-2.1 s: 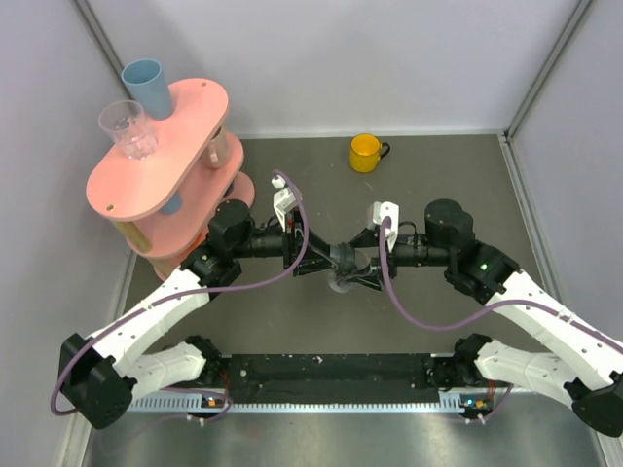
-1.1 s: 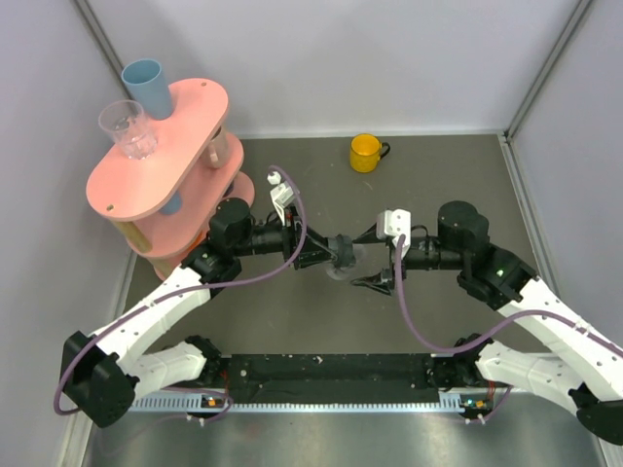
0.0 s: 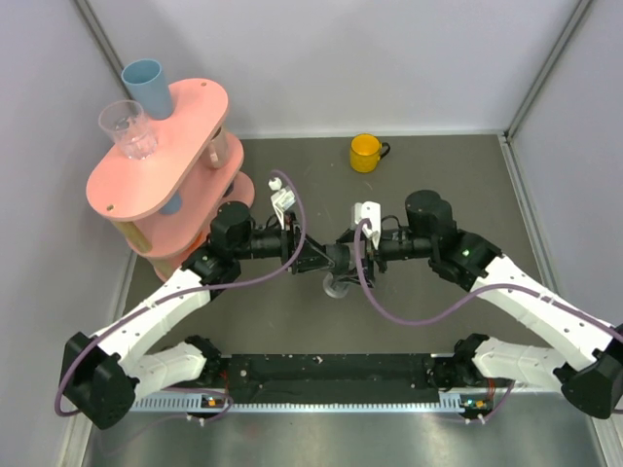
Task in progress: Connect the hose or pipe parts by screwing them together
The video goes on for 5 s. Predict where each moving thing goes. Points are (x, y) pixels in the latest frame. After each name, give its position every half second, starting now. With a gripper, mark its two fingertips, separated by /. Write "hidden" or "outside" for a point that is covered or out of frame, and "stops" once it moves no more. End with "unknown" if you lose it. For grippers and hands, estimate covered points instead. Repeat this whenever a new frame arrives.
robot's right gripper: (335, 278)/(336, 243) (330, 285)/(331, 250) (343, 278)/(347, 236) (343, 282)/(344, 245) (335, 282)/(336, 248) (333, 289)/(336, 251) (346, 278)/(352, 235) (340, 286)/(341, 246) (332, 293)/(333, 257) (337, 291)/(342, 253) (347, 282)/(351, 239)

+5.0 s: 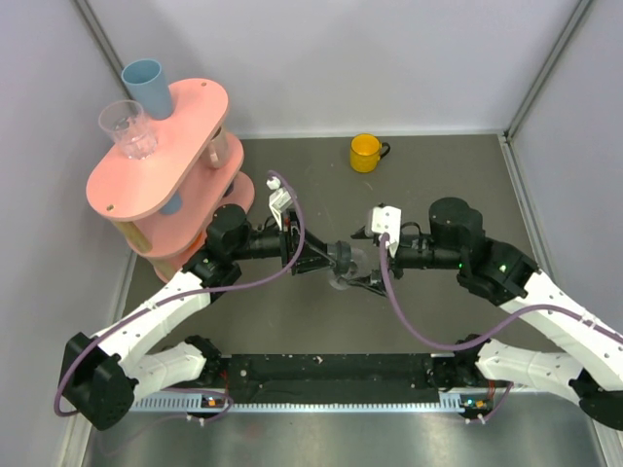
grey threaded pipe fitting: (339, 257) (338, 260) (338, 262) (338, 259) (337, 257) (336, 257) (335, 256) (329, 257) (319, 252) (314, 248) (314, 247)
clear elbow pipe: (348, 269) (346, 273) (346, 278) (349, 271) (347, 269) (344, 267) (343, 267) (337, 274) (330, 266) (327, 259) (327, 259)
robot's left gripper: (332, 252)/(335, 261) (332, 252)/(335, 261) (333, 259)/(335, 267) (331, 253)/(334, 262) (331, 253)/(334, 262) (330, 253)/(334, 261) (329, 251)/(332, 259) (322, 251)/(326, 259) (314, 246)/(317, 255) (309, 242)/(311, 252) (309, 242)/(311, 252)
robot's right gripper: (347, 281)/(351, 238) (339, 284)/(340, 244) (335, 298)/(335, 262) (344, 293)/(348, 253) (349, 290)/(350, 247) (345, 287)/(347, 245) (344, 284)/(346, 241) (334, 284)/(332, 242) (323, 287)/(320, 249) (331, 272)/(334, 229) (329, 272)/(327, 225)

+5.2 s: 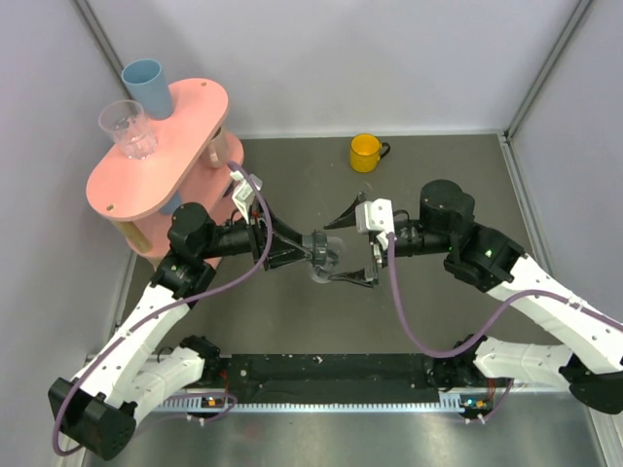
robot's right gripper: (328, 276)/(324, 229) (319, 279)/(315, 234) (318, 290)/(316, 250) (332, 273)/(338, 230) (326, 270)/(328, 224) (321, 279)/(319, 234) (319, 295)/(317, 257) (335, 281)/(341, 238) (328, 272)/(329, 225) (319, 278)/(317, 232) (315, 282)/(315, 239)

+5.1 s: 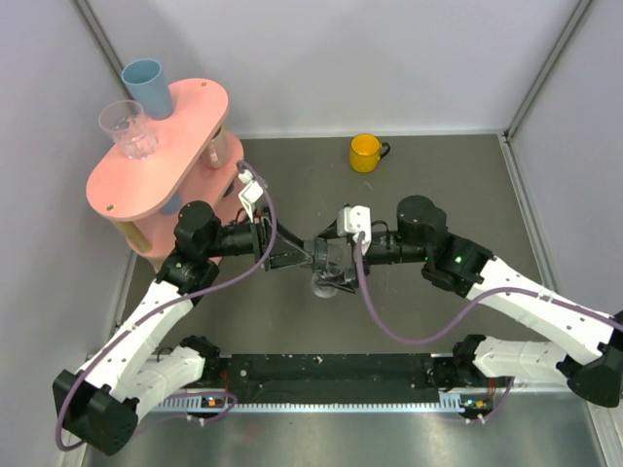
clear elbow pipe: (328, 270) (329, 262) (329, 257) (329, 255) (327, 254) (326, 258) (327, 261) (327, 262) (328, 258) (328, 258) (326, 263)
robot's right gripper: (315, 283)/(315, 241) (323, 297)/(324, 259) (337, 278)/(343, 234) (325, 278)/(326, 232) (322, 276)/(323, 231) (318, 271)/(321, 227) (317, 274)/(319, 231) (318, 283)/(319, 243) (333, 273)/(338, 228) (320, 279)/(319, 233) (313, 278)/(312, 234)

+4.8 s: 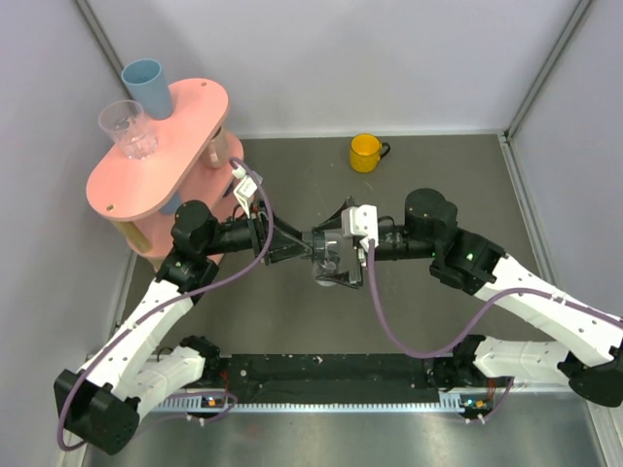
grey threaded pipe fitting: (313, 244) (314, 246) (314, 243) (314, 242) (314, 242) (312, 248) (316, 256) (320, 260) (324, 259) (335, 256) (349, 258)
clear elbow pipe: (327, 259) (324, 266) (328, 257) (329, 256) (329, 257) (328, 268) (334, 280) (339, 287) (342, 285) (348, 277) (358, 276)
robot's left gripper: (311, 240)/(312, 248) (311, 243)/(312, 251) (311, 238)/(313, 246) (311, 237)/(313, 245) (312, 237)/(313, 244) (312, 242)/(311, 252) (316, 249)/(314, 273) (319, 246)/(320, 268) (304, 235)/(311, 275) (280, 233)/(302, 262) (246, 224)/(278, 241)
robot's right gripper: (316, 277)/(314, 232) (316, 295)/(315, 256) (334, 283)/(341, 241) (331, 268)/(337, 222) (318, 271)/(321, 226) (314, 254)/(316, 237) (317, 267)/(320, 248) (322, 263)/(326, 248) (331, 257)/(335, 242) (336, 245)/(345, 235) (341, 255)/(352, 248)

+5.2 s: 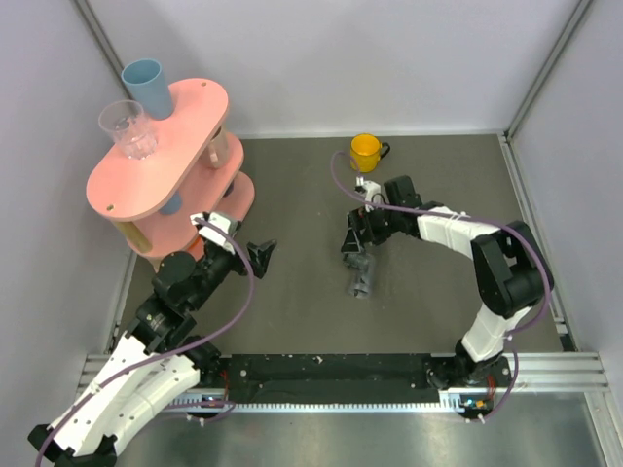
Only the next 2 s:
robot's left gripper: (242, 223)/(275, 240) (245, 223)/(276, 240) (263, 237)/(289, 249) (258, 239)/(285, 249) (258, 239)/(285, 248)
robot's right gripper: (342, 250)/(360, 241) (368, 220)/(398, 215) (406, 242)/(436, 243) (407, 252)/(436, 255) (408, 251)/(438, 254)

